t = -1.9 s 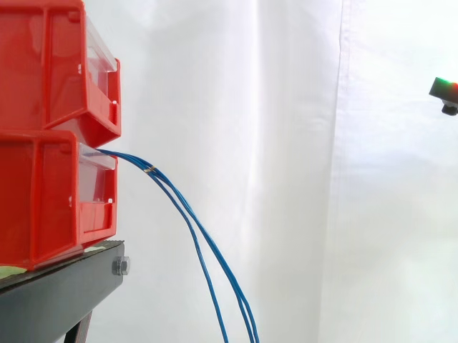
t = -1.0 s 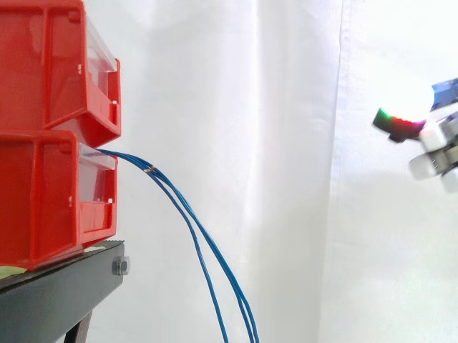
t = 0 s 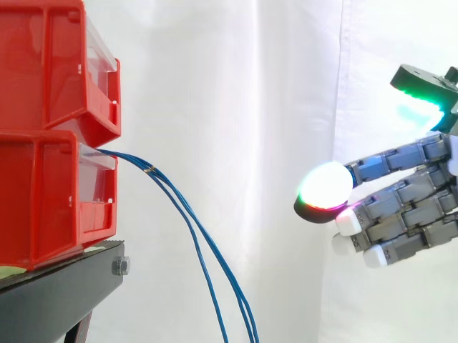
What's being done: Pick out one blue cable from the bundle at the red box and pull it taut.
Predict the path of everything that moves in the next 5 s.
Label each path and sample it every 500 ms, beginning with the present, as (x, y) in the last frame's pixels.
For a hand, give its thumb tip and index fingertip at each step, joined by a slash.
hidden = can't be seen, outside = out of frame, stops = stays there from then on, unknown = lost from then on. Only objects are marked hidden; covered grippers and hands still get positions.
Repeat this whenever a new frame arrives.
five-fingered robot hand: (410, 114)/(322, 184) (370, 169)/(292, 231) (349, 188)/(275, 243) (345, 233)/(268, 258) (301, 213)/(234, 254) (291, 191)/(220, 244) (278, 213)/(204, 269) (265, 187)/(190, 249) (265, 182)/(186, 244) (265, 175)/(183, 238) (266, 174)/(181, 238)

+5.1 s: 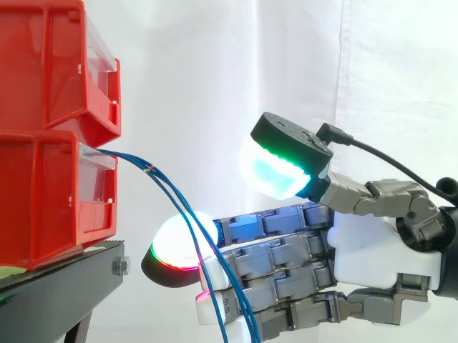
blue cable: (204, 229) (208, 225) (196, 229) (202, 228) (207, 226) (215, 221) (228, 212) (232, 210) stops
blue cable: (202, 229) (206, 226) (195, 230) (200, 228) (206, 227) (214, 222) (226, 213) stops
blue cable with tape marker: (192, 232) (196, 229) (188, 232) (194, 230) (201, 228) (211, 222) (224, 214) stops
five-fingered robot hand: (266, 174)/(181, 239) (263, 156)/(176, 223) (238, 189)/(150, 254) (233, 183)/(151, 238) (227, 177)/(151, 222) (224, 162)/(158, 207) (219, 150)/(166, 195) (214, 161)/(169, 192) (214, 163)/(166, 192) (218, 151)/(168, 193) (216, 163)/(173, 193)

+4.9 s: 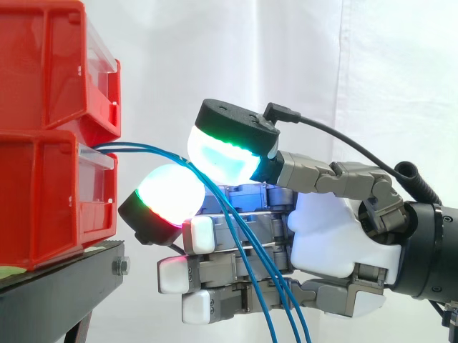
blue cable: (231, 209) (226, 211) (231, 205) (259, 184) (264, 189) (272, 190) (269, 183) (270, 180) (273, 177) stops
blue cable: (229, 209) (224, 212) (227, 209) (256, 187) (258, 190) (265, 189) (264, 185) (263, 182) (267, 178) stops
blue cable with tape marker: (224, 211) (219, 212) (223, 209) (252, 189) (250, 190) (255, 189) (259, 187) (260, 185) (256, 183) (261, 181) (267, 179)
five-fingered robot hand: (215, 161)/(172, 192) (217, 168)/(173, 195) (223, 168)/(180, 195) (248, 145)/(208, 174) (262, 160)/(214, 178) (270, 166)/(216, 177) (264, 141)/(215, 175) (256, 134)/(213, 172) (261, 146)/(215, 167) (268, 136)/(215, 166) (257, 128)/(213, 165)

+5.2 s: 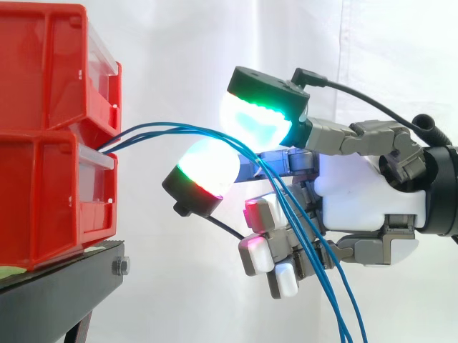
blue cable: (275, 175) (282, 164) (289, 152) (291, 150) (288, 158) (286, 162) (284, 161) (282, 159) (271, 172) (296, 189) (297, 176)
blue cable: (270, 179) (278, 166) (285, 154) (287, 151) (285, 158) (281, 163) (273, 164) (266, 164) (260, 178) (261, 184) (267, 175)
blue cable with tape marker: (270, 179) (271, 169) (273, 159) (274, 156) (271, 165) (268, 169) (266, 168) (263, 166) (255, 177) (259, 183) (261, 177)
five-fingered robot hand: (248, 127)/(211, 164) (253, 108)/(215, 152) (257, 90)/(219, 140) (245, 91)/(222, 137) (247, 107)/(224, 145) (248, 111)/(223, 148) (245, 109)/(218, 146) (242, 106)/(213, 144) (245, 126)/(213, 156) (274, 154)/(223, 171) (272, 138)/(228, 165)

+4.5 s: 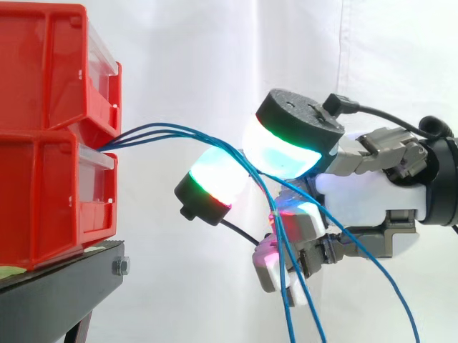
blue cable: (296, 189) (297, 176) (298, 163) (301, 154) (313, 159) (315, 153) (306, 148) (299, 151) (300, 150) (304, 139) (312, 134)
blue cable: (261, 184) (267, 175) (272, 167) (277, 161) (280, 161) (285, 156) (285, 156) (283, 160) (278, 162) (235, 187) (179, 226)
blue cable with tape marker: (259, 183) (261, 177) (262, 172) (263, 168) (270, 168) (267, 166) (259, 167) (257, 170) (255, 171) (233, 178) (203, 195)
five-fingered robot hand: (274, 154)/(223, 171) (272, 138)/(228, 165) (269, 121)/(232, 159) (271, 113)/(235, 155) (282, 121)/(237, 153) (288, 124)/(239, 149) (281, 119)/(238, 149) (271, 115)/(238, 153) (276, 127)/(238, 152) (291, 135)/(238, 143) (289, 117)/(235, 136)

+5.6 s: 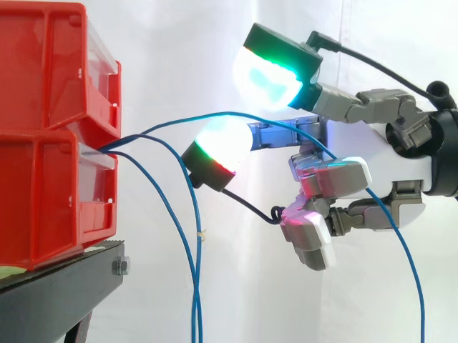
blue cable: (311, 137) (317, 147) (320, 156) (312, 167) (304, 178) (302, 176) (301, 175) (299, 175) (298, 177) (299, 182) (300, 185)
blue cable with tape marker: (195, 200) (197, 200) (200, 200) (204, 200) (207, 200) (208, 200) (209, 201) (210, 201) stops
five-fingered robot hand: (260, 85)/(226, 141) (264, 103)/(232, 148) (269, 121)/(238, 156) (285, 134)/(245, 170) (301, 146)/(251, 183) (283, 141)/(253, 183) (273, 140)/(254, 183) (280, 142)/(255, 183) (286, 141)/(255, 186) (287, 151)/(257, 190) (288, 158)/(258, 192)

